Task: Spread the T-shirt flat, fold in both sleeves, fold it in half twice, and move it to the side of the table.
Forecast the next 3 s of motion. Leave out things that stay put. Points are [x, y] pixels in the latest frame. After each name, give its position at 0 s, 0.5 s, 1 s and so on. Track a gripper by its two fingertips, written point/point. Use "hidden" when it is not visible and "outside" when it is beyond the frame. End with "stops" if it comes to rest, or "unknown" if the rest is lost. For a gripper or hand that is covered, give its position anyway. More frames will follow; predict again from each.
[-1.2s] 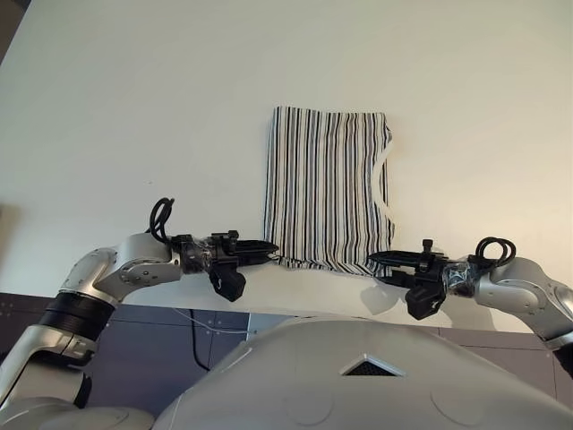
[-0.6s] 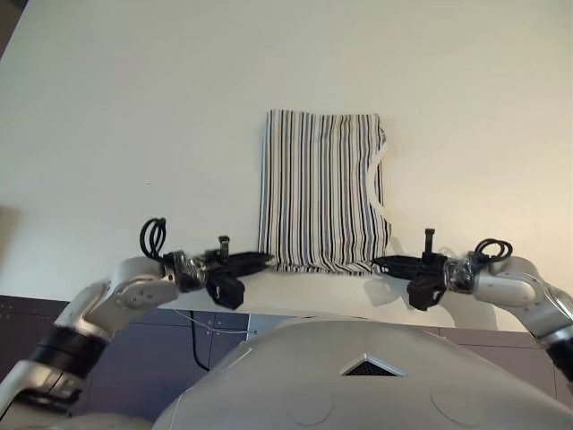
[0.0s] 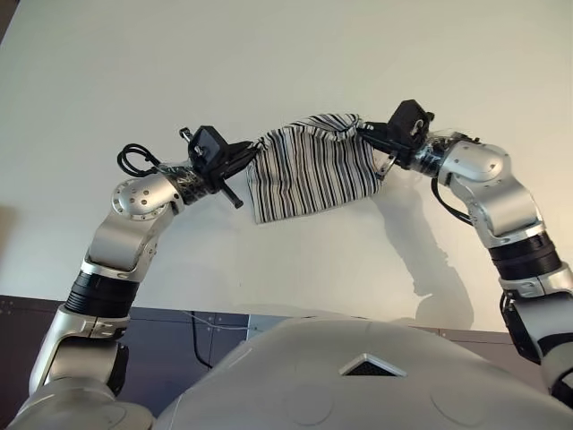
striped T-shirt: [314, 168] [311, 166] [373, 147] [436, 129] [485, 123] [513, 135] [542, 147]
left gripper: [253, 143]/[259, 148] [233, 120]/[244, 126] [205, 126]/[216, 127] [178, 131]/[188, 128] [161, 134]/[171, 129] outside outside
right gripper: [362, 124]/[356, 130] [369, 97]/[356, 110] [408, 103]/[402, 116] [448, 109]/[448, 121] [472, 113]/[475, 125] outside outside

